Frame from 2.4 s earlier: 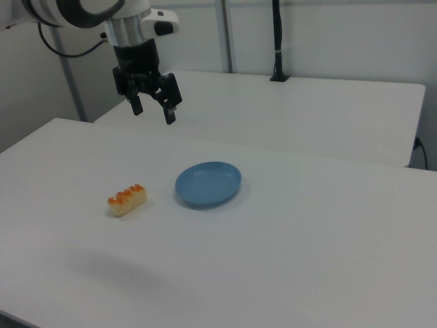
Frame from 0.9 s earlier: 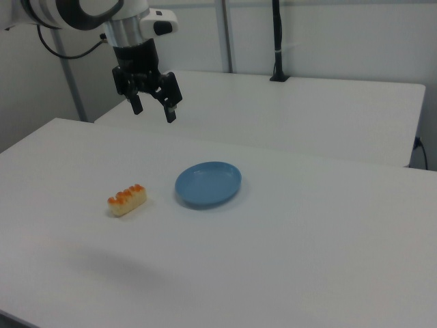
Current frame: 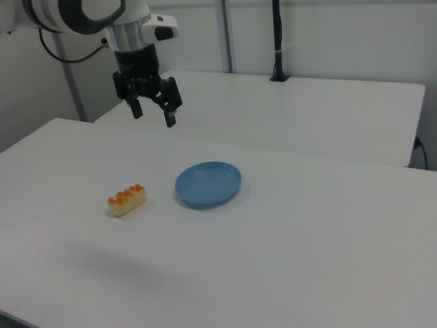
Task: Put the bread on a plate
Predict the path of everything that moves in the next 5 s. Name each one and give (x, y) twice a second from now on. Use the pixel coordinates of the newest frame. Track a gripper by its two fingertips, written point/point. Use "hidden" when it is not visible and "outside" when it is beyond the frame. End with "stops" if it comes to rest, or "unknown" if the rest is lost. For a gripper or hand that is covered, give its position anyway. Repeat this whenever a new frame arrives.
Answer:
toasted bread roll: (127, 200) (127, 200) (127, 200) (127, 200) (127, 200) (127, 200) (127, 200) (128, 201) (130, 202) (153, 193) (179, 184)
gripper: (172, 124)/(142, 117) (167, 129)/(137, 122) (160, 142)/(131, 135) (143, 171)/(122, 161) (122, 186)/(108, 175) (127, 192)/(113, 182) (132, 200)/(118, 191) (135, 205)/(122, 196) (136, 206)/(130, 202) (152, 192)/(146, 188) (194, 164)/(189, 160)

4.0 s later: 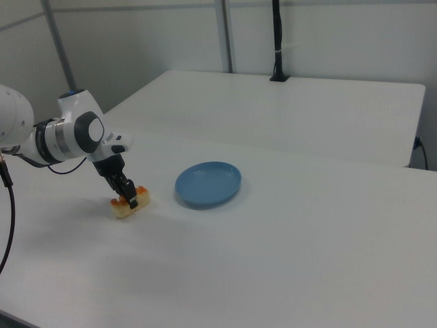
toasted bread roll: (130, 202) (156, 193) (182, 183) (207, 174) (209, 176) stops
gripper: (136, 206)/(130, 202) (156, 188)/(151, 184) (197, 165)/(191, 160) (212, 178)/(207, 174) (215, 178)/(207, 170) (216, 178)/(205, 167) (198, 154)/(182, 147) (170, 127)/(140, 125) (155, 125)/(128, 119) (161, 123)/(134, 117) (173, 123)/(144, 118)

